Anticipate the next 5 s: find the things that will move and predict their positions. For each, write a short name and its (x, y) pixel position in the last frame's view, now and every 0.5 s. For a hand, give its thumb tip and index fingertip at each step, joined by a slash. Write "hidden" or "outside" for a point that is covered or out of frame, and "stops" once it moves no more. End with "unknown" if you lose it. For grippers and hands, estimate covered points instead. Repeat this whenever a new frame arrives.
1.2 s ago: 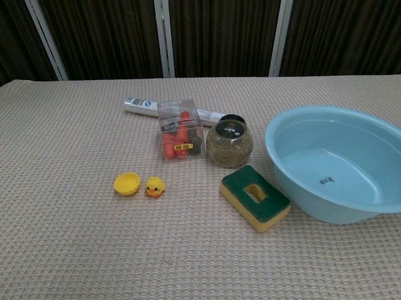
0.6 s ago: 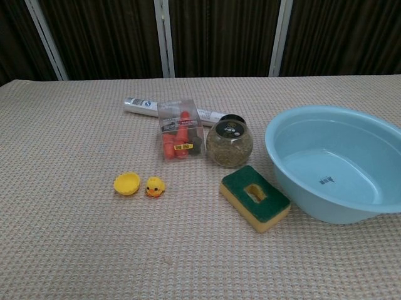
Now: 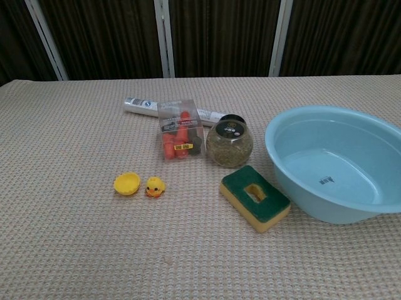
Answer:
small yellow toy duck: (155, 187) (155, 187) (155, 187) (155, 187) (155, 187) (154, 187) (148, 176) (140, 161) (123, 171) (123, 176) (127, 181)
five-fingered robot hand: outside outside (107, 173)/(122, 147) (157, 186)/(165, 168) (160, 189)/(164, 172) (157, 193)/(160, 178) (150, 182)/(153, 167) (142, 167)/(146, 152) (124, 178)/(128, 164) (124, 182)/(130, 167) (130, 174)/(143, 147)

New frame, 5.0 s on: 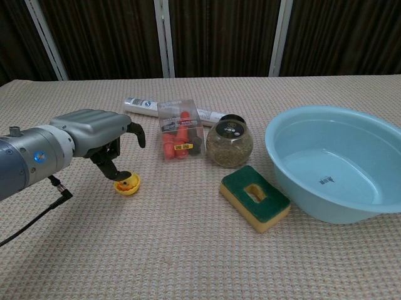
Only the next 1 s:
five-fingered robot hand: (130, 174)/(143, 147) (39, 153)/(65, 89) outside

